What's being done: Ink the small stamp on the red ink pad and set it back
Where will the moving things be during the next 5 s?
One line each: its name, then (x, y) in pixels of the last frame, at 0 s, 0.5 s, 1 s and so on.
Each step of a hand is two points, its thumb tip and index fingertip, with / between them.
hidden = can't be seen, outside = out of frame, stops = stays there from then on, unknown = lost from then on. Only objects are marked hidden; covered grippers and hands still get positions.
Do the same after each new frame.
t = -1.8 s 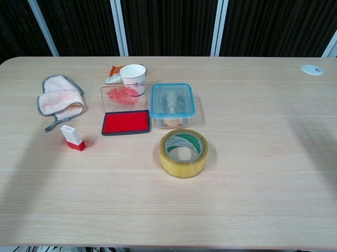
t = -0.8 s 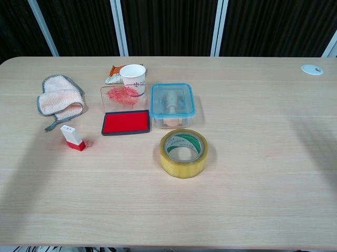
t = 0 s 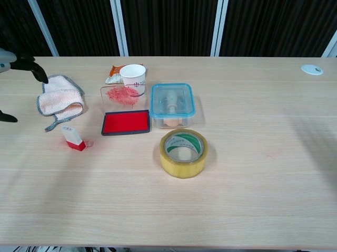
small white and red stamp: (73, 138) (73, 138) (73, 138) (73, 138) (73, 138) (73, 138) (73, 137) (80, 126) (99, 117) (107, 112) (111, 115)
robot hand: (17, 120)/(47, 83) (40, 131)/(64, 103) (57, 140)/(77, 119) (66, 143)/(81, 127) (69, 142)/(80, 131) (71, 141)/(79, 133) (73, 140)/(78, 132) (82, 129)/(85, 120) (102, 119)/(104, 110) (111, 115)/(112, 106) (114, 117)/(116, 110)

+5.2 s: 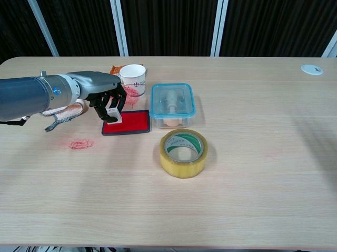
small white and red stamp: (114, 118) (115, 118) (115, 118) (114, 117) (113, 112) (111, 117) (111, 117) (111, 116) (106, 108) (82, 113) (70, 129)
robot hand: (117, 120)/(118, 112) (118, 120)/(120, 112) (118, 121)/(120, 112) (118, 119)/(120, 111) (116, 114)/(118, 107) (115, 119)/(116, 111) (115, 119)/(116, 112) (115, 118)/(116, 111) (109, 109)/(110, 102) (85, 115)/(87, 107) (73, 130)/(76, 122)

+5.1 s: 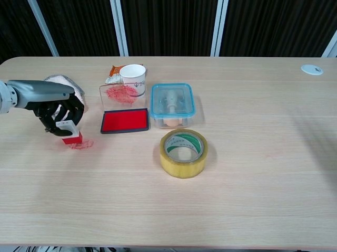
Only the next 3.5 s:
small white and red stamp: (69, 132) (72, 135) (78, 136) (79, 137) (77, 137) stops
robot hand: (72, 133)/(74, 125) (74, 137)/(77, 129) (80, 137)/(83, 130) (80, 139)/(83, 132) (79, 139)/(83, 132) (72, 140)/(87, 125) (52, 123)/(77, 86) (26, 101)/(52, 45)

